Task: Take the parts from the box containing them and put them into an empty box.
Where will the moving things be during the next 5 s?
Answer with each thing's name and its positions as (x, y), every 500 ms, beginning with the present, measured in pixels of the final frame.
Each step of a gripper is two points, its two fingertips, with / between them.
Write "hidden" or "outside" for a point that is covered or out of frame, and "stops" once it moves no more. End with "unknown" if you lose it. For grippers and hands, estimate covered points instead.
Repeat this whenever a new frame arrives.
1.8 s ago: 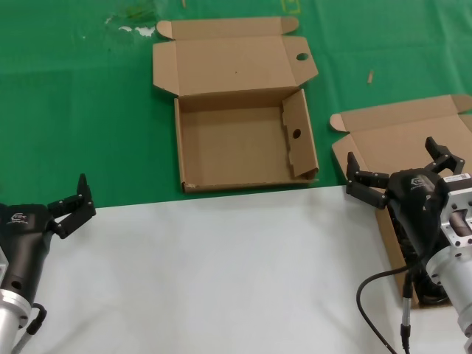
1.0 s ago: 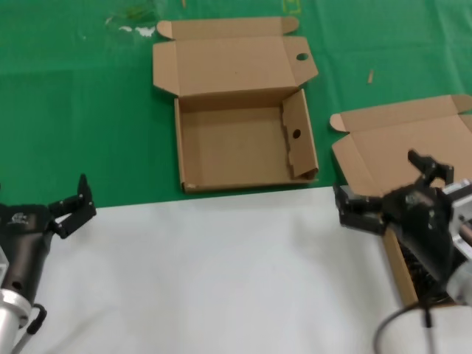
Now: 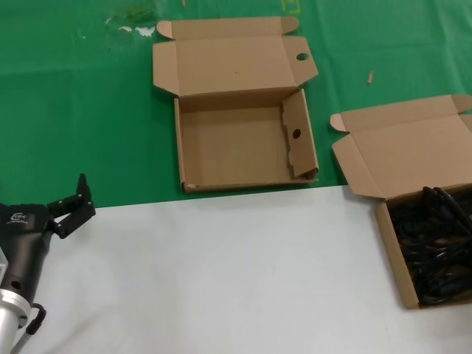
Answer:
bundled black power cord: (459, 220) (459, 220) (460, 218) (462, 208) (395, 157) (285, 119) (261, 113) (229, 126) (214, 134) stops
right gripper: outside outside outside outside (389, 162)/(398, 149) (280, 124)/(288, 110) (255, 117)/(263, 101) (252, 127)/(266, 90) (250, 140)/(273, 81) (251, 148)/(278, 77) (249, 144)/(285, 74)

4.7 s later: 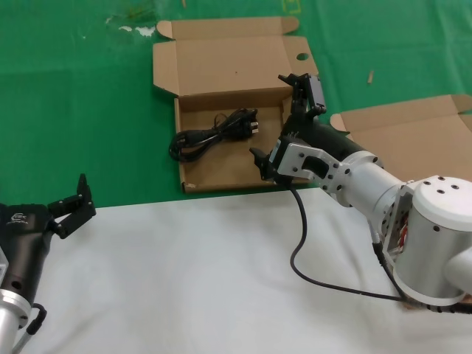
right gripper: (251, 150)/(280, 77) (248, 141)/(288, 73) (244, 132)/(296, 69) (248, 127)/(311, 70) (285, 135)/(353, 93) (321, 142)/(395, 116) (350, 148)/(428, 135) stops

